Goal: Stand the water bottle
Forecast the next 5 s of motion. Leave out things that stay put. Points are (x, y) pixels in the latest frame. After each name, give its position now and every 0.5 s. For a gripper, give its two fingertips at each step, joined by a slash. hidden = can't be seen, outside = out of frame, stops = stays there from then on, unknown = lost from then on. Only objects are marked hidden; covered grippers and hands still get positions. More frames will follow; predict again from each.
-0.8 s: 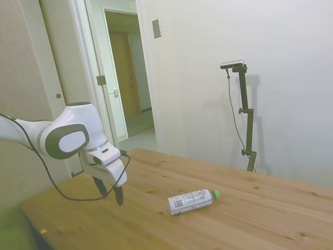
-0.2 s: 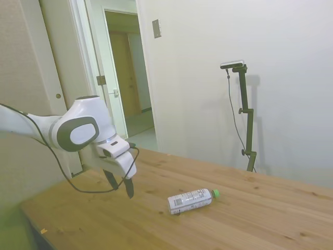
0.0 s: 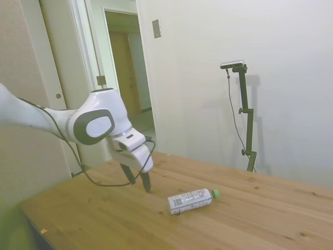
water bottle with green cap: (193, 201) (193, 201) (193, 201) (193, 201) (193, 201) (193, 201) (193, 199) (193, 191) (193, 182) (194, 177) (196, 174)
robot gripper: (148, 192)/(133, 184) (191, 184)/(176, 176) (208, 189)/(194, 180) (217, 194)/(204, 185) (219, 199)/(207, 190) (219, 203)/(208, 194) (217, 200)/(211, 193) (215, 185)/(210, 180) (213, 170)/(210, 166) (211, 163)/(207, 159) (209, 157)/(206, 153)

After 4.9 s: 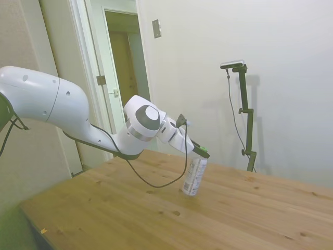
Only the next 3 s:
water bottle with green cap: (196, 173) (198, 174) (200, 175) stops
robot gripper: (209, 157)/(206, 153) (210, 158)/(207, 153) (211, 159)/(209, 154) (212, 159)/(210, 154) (208, 160)/(204, 152) (187, 162)/(180, 154) (162, 174)/(152, 168)

